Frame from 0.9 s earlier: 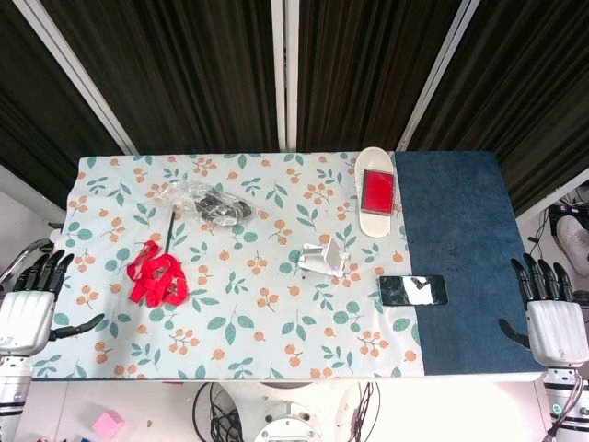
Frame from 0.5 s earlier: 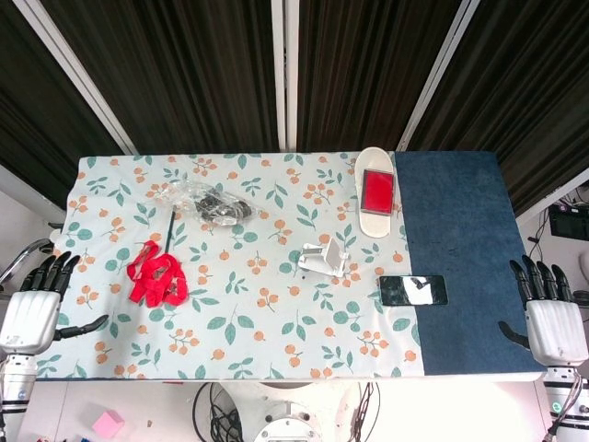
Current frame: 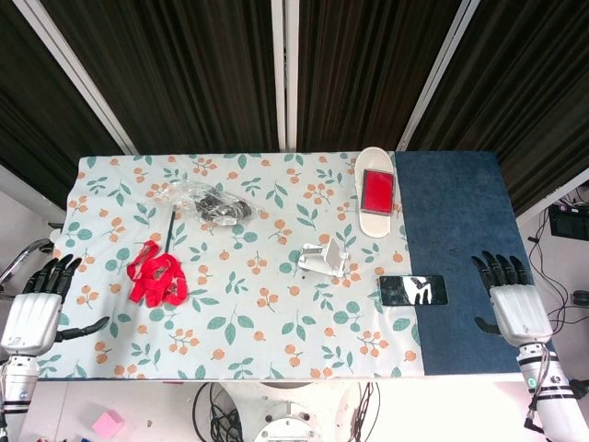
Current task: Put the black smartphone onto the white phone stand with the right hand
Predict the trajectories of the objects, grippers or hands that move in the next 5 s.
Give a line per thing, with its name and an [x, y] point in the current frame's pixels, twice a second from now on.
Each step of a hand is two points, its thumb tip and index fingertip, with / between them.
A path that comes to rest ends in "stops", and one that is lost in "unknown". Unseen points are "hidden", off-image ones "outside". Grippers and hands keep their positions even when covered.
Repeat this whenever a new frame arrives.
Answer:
black smartphone: [413, 290] [413, 290] [413, 290] [413, 290] [413, 290] [412, 289] [408, 284] [404, 276] [375, 258] [348, 246] [341, 247]
left robot hand: [109, 318]/[81, 258] [106, 320]/[78, 260] [103, 320]/[74, 260] [100, 321]/[71, 262] [97, 322]/[68, 264] [95, 323]/[65, 265] [96, 323]/[67, 265] [97, 323]/[68, 265] [96, 322]/[66, 264] [92, 322]/[63, 264] [88, 322]/[57, 264]
right robot hand: [475, 318]/[472, 257] [428, 313]/[417, 256] [408, 309]/[397, 259] [398, 308]/[386, 264] [396, 307]/[385, 269] [396, 306]/[386, 271] [392, 300]/[383, 266] [391, 292]/[384, 256] [364, 274]/[366, 232] [338, 261]/[346, 219] [330, 260]/[339, 219]

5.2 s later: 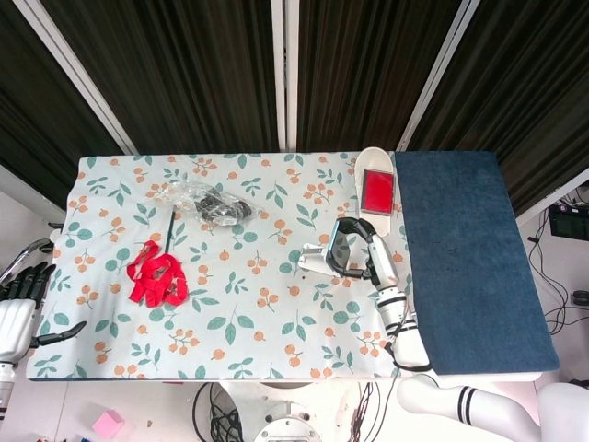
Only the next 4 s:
right robot hand: [327, 260]/[337, 219] [326, 259]/[336, 218] [325, 258]/[334, 218] [324, 259]/[333, 220] [323, 260]/[331, 222] [324, 259]/[333, 218] [324, 263]/[341, 208] [359, 269]/[375, 209] [462, 274]/[463, 228]

